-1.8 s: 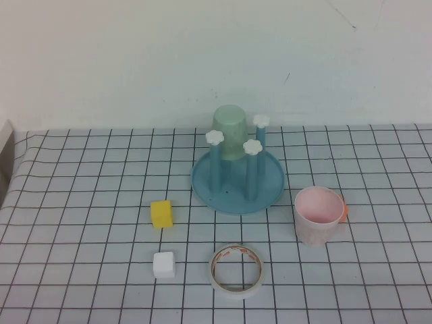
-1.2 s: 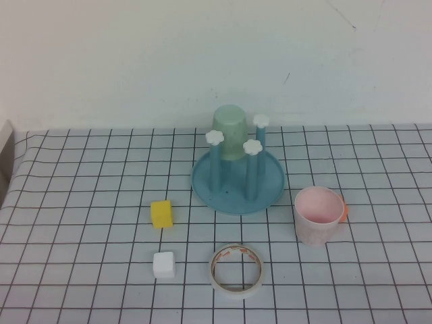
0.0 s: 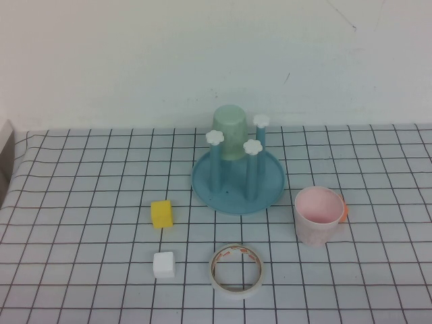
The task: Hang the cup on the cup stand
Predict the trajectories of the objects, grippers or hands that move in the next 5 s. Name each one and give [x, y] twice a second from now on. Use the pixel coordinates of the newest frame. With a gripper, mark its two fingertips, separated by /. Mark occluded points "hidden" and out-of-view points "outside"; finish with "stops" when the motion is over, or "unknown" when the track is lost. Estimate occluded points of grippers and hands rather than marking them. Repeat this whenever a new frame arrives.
pink cup: [319, 215] [319, 215] [319, 215] [319, 215] [319, 215] [319, 215] [319, 215] [319, 215] [319, 215] [316, 176] [314, 137]
robot's left gripper: outside outside outside outside outside [48, 292]/[48, 292] [59, 290]/[59, 290] [62, 287]/[62, 287] [63, 286]/[63, 286] [63, 286]/[63, 286] [57, 249]/[57, 249]
robot's right gripper: outside outside outside outside outside outside [377, 199]/[377, 199] [327, 179]/[345, 172] [324, 210]/[341, 203] [332, 209]/[333, 208] [348, 181]/[349, 181]

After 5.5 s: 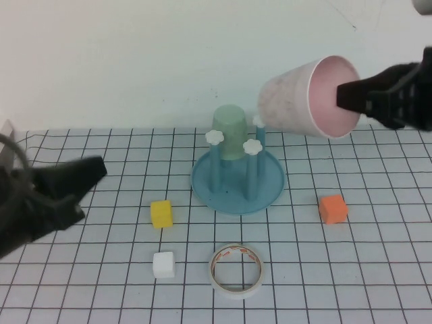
pink cup: [311, 98] [245, 121] [213, 122] [207, 111] [165, 107] [151, 116] [136, 126] [140, 137] [141, 159] [131, 132] [110, 97]
robot's left gripper: [97, 160]/[98, 160] [133, 167]/[133, 167] [127, 173]/[142, 158] [118, 158]/[116, 113] [111, 125]/[102, 71] [95, 121]/[88, 69] [114, 133]/[113, 85] [133, 144]/[132, 97] [130, 146]/[134, 103] [112, 110]/[125, 75] [92, 52]/[129, 57]
robot's right gripper: [341, 98]/[342, 98] [266, 134]/[267, 133] [251, 119]/[252, 119] [247, 102]/[247, 101] [200, 86]/[200, 84] [154, 95]/[155, 92] [155, 100]/[156, 96] [154, 112]/[154, 108] [126, 156]/[124, 127] [156, 133]/[172, 72] [294, 267]/[294, 266]

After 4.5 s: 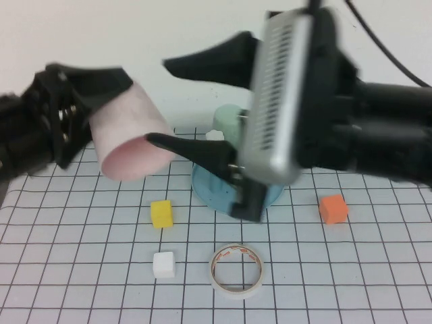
pink cup: [131, 132] [110, 97] [92, 90] [63, 76] [40, 65] [39, 65] [35, 63] [33, 60] [97, 61] [161, 63] [223, 52]
robot's left gripper: [112, 110]/[125, 75] [92, 52]/[129, 57] [83, 36]/[126, 70] [27, 18]/[78, 54] [24, 16]/[76, 53] [23, 14]/[75, 53] [23, 13]/[74, 54] outside/[43, 53] [45, 79]/[91, 76] [142, 20]/[189, 31] [202, 12]/[243, 27]
robot's right gripper: [156, 133]/[172, 72] [294, 267]/[294, 266] outside outside [403, 292]/[403, 292] outside outside stops

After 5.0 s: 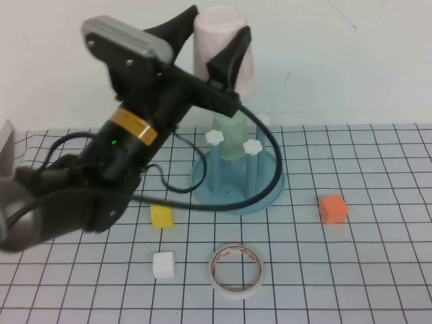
pink cup: [223, 52] [248, 71] [270, 87] [277, 93] [278, 97] [272, 97] [267, 96] [264, 97] [265, 101] [271, 107] [271, 116]
robot's left gripper: [202, 12]/[243, 27] [249, 42]/[281, 57] [258, 59]/[287, 71] [269, 67]/[298, 80] [272, 71]/[300, 86] [275, 76]/[302, 92] [274, 76]/[301, 92] [259, 71]/[288, 84] [254, 75]/[283, 86] [262, 81]/[290, 95] [265, 83]/[292, 97]

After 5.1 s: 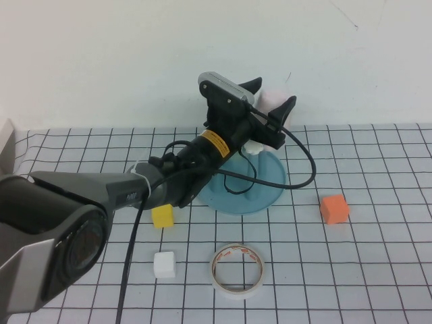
pink cup: [271, 118] [263, 134] [260, 134] stops
robot's left gripper: [265, 83]/[294, 98] [266, 75]/[292, 88] outside outside outside outside outside outside outside outside outside

